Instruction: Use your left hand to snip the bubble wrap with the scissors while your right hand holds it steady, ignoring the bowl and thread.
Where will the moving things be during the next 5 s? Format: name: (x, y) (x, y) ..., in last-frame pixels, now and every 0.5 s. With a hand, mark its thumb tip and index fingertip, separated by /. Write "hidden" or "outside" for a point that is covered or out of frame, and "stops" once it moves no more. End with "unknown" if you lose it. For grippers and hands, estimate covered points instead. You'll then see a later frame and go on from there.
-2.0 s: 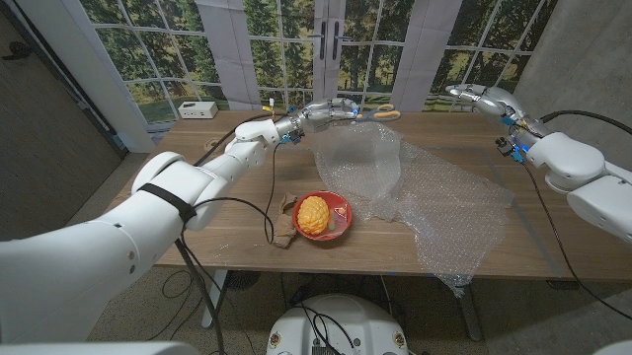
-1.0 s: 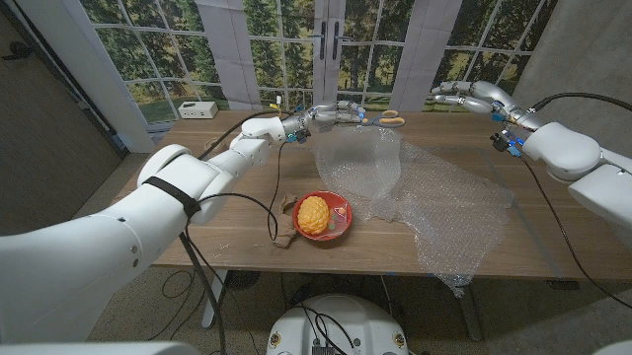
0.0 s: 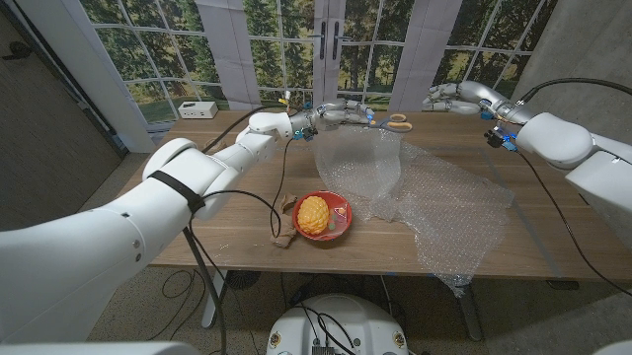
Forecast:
scissors with orange and grey handles: (381, 123) (385, 124) (388, 125) (389, 126) stops
left robot hand: (367, 121)/(371, 116) (370, 122)/(374, 117) (374, 123)/(378, 118) (376, 123)/(380, 118) stops
right robot hand: (426, 106)/(425, 101) (419, 108)/(420, 99) (415, 111)/(416, 102) (413, 114)/(414, 106) (410, 118)/(413, 108) (409, 121)/(412, 110) (410, 123)/(411, 114) (412, 125)/(411, 118) stops

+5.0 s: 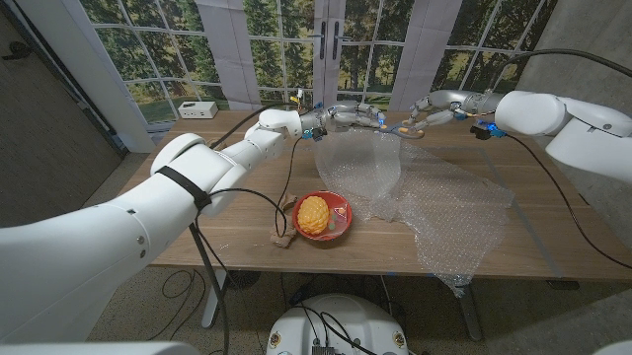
robot's right hand: (406, 126) (405, 126) (405, 126) (405, 127) (405, 127) (407, 130) (408, 133) (409, 136) stops

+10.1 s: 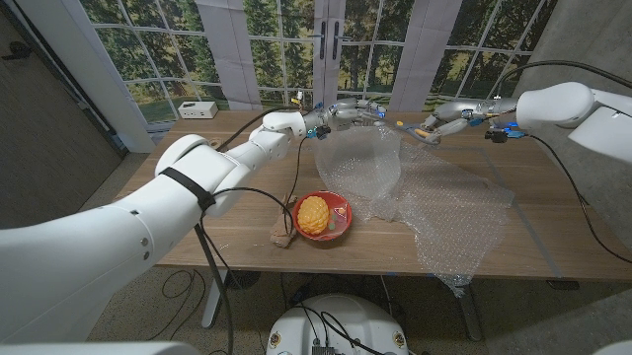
scissors with orange and grey handles: (406, 127) (411, 111) (419, 99) (422, 94) (421, 94) (426, 90) (430, 87) (436, 88) (441, 89) stops
left robot hand: (378, 119)/(383, 116) (378, 119)/(382, 117) (373, 120)/(377, 119) (369, 121)/(373, 120) (366, 122)/(370, 120) (363, 122)/(367, 121) (360, 123)/(364, 122) (358, 123)/(362, 121) (355, 122)/(359, 120) (345, 116)/(350, 115) (336, 110)/(341, 111)
right robot hand: (428, 137)/(424, 127) (428, 130)/(425, 121) (428, 118)/(424, 121) (430, 108)/(423, 120) (431, 101)/(421, 119) (436, 94)/(421, 114) (441, 89)/(419, 110) (444, 87)/(417, 110) (448, 84)/(415, 110) stops

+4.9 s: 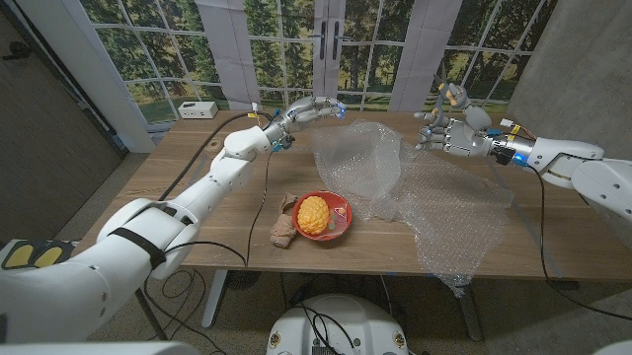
left robot hand: (338, 110)/(343, 111) (329, 110)/(333, 108) (324, 113)/(328, 109) (323, 118)/(327, 110) (317, 116)/(319, 106) (319, 114)/(322, 97) (325, 122)/(330, 103) (321, 131)/(333, 111) (313, 134)/(329, 110) (310, 140)/(328, 110) (309, 145)/(328, 115)

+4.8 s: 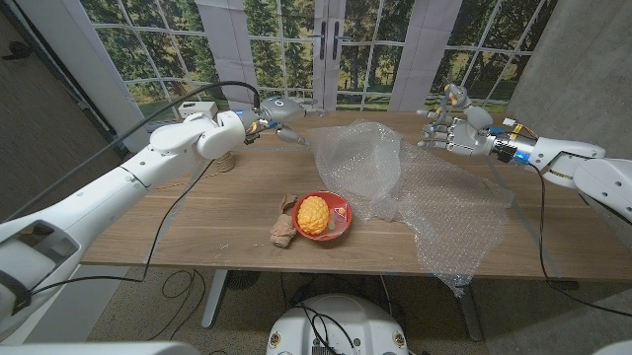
left robot hand: (309, 145)/(327, 112) (310, 146)/(330, 118) (314, 148)/(338, 124) (319, 153)/(344, 132) (324, 161)/(349, 140) (330, 167)/(354, 146) (335, 172)/(357, 152) (340, 177)/(361, 158) (342, 183)/(362, 165) (344, 189)/(363, 174) (345, 192)/(363, 178)

